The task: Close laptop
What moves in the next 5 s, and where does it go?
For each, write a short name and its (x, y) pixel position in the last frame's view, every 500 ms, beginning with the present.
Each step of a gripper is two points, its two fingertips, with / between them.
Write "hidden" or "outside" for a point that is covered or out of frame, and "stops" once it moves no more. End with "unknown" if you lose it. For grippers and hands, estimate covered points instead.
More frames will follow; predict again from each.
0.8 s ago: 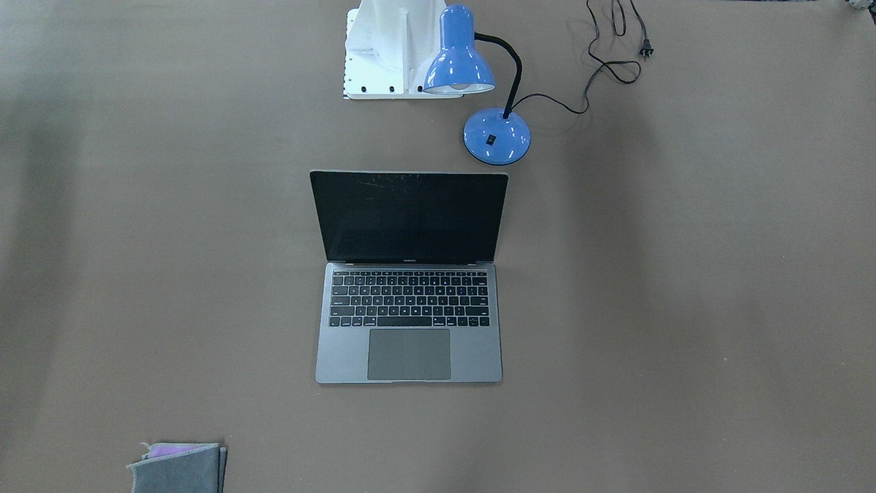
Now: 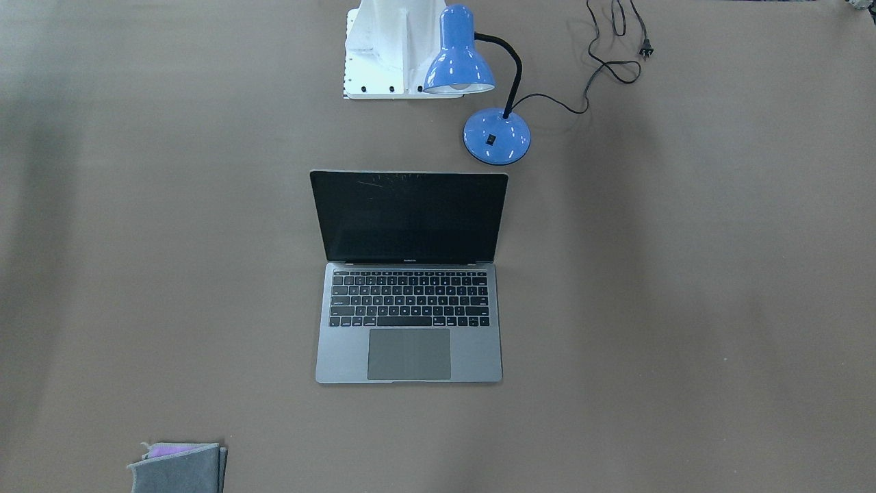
silver laptop: (409, 277) (409, 277) (409, 277) (409, 277) (409, 277) (409, 277) (409, 277) (409, 277) (409, 279) (409, 296) (409, 313)
robot's left gripper: outside outside outside outside/(832, 127) (697, 123)/(653, 121) (580, 126)/(576, 125) (508, 142)/(508, 142) (486, 158)/(486, 158) (476, 171)/(476, 171) (485, 206)/(485, 206) (488, 254)/(488, 254)
robot's right gripper: outside outside outside (14, 141)/outside (132, 129)/(116, 134) (261, 119)/(261, 119) (312, 125)/(312, 125) (333, 154)/(333, 154) (336, 178)/(336, 178) (343, 203)/(343, 203) (346, 247)/(346, 247)

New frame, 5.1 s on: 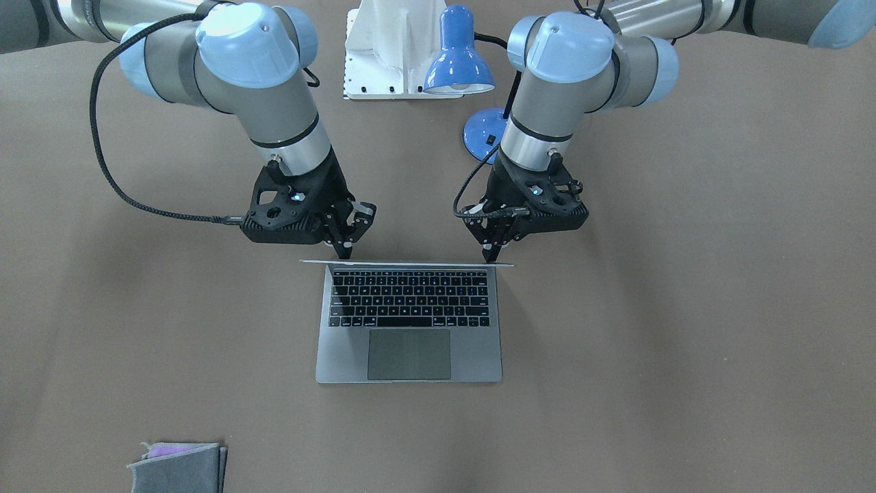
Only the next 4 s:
robot's left gripper: (487, 261)/(487, 261) (476, 318)/(476, 318) (480, 348)/(480, 348) (478, 334)/(478, 334) (627, 226)/(627, 226) (803, 165)/(802, 165) outside/(874, 123) outside outside
robot's right gripper: (347, 256)/(347, 256) (357, 328)/(357, 328) (352, 356)/(352, 356) (342, 348)/(342, 348) (102, 282)/(102, 282) outside outside outside outside

